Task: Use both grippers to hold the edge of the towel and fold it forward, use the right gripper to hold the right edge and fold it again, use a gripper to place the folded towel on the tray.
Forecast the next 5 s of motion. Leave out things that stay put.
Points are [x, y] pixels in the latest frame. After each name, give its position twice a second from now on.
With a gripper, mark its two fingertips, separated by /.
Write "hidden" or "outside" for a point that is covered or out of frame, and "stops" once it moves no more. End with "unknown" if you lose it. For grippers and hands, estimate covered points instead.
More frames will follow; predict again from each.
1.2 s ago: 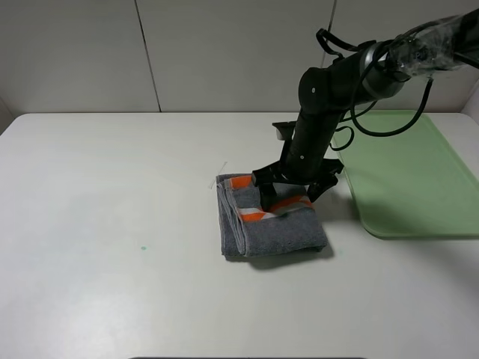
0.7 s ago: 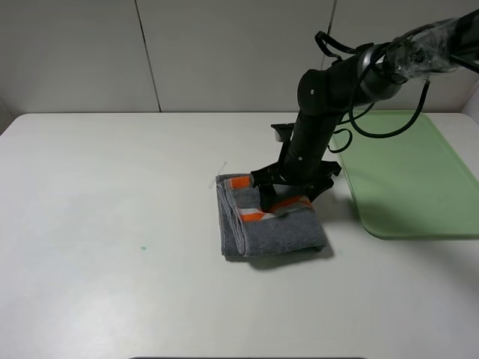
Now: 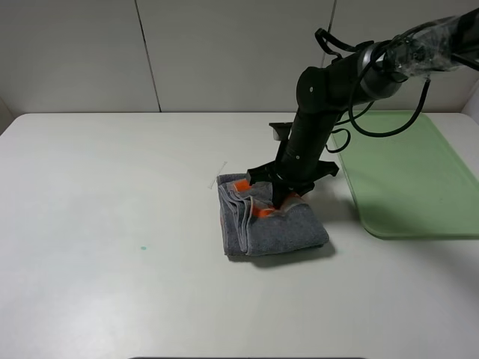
folded gray towel with orange and white stripes: [271, 215] [292, 209] [312, 202] [342, 185] [371, 165] [385, 154] [389, 152] [391, 151] [392, 154] stops
black robot gripper: [277, 209]/[287, 201] [297, 199]/[307, 191] [317, 188]/[327, 181] [348, 174]/[357, 166] [377, 156]/[387, 149] [393, 146]/[403, 140] [396, 144]/[406, 139] [397, 142]/[410, 137] [388, 138]/[425, 135] [390, 135]/[444, 136] [410, 140]/[468, 144]

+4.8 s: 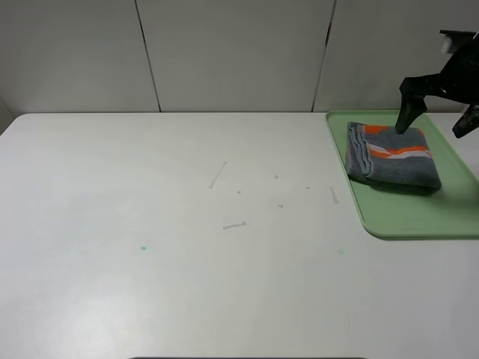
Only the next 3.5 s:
black robot gripper: [399, 134]/[458, 138] [423, 148]/[478, 151] [452, 148]/[478, 153] outside outside outside outside outside

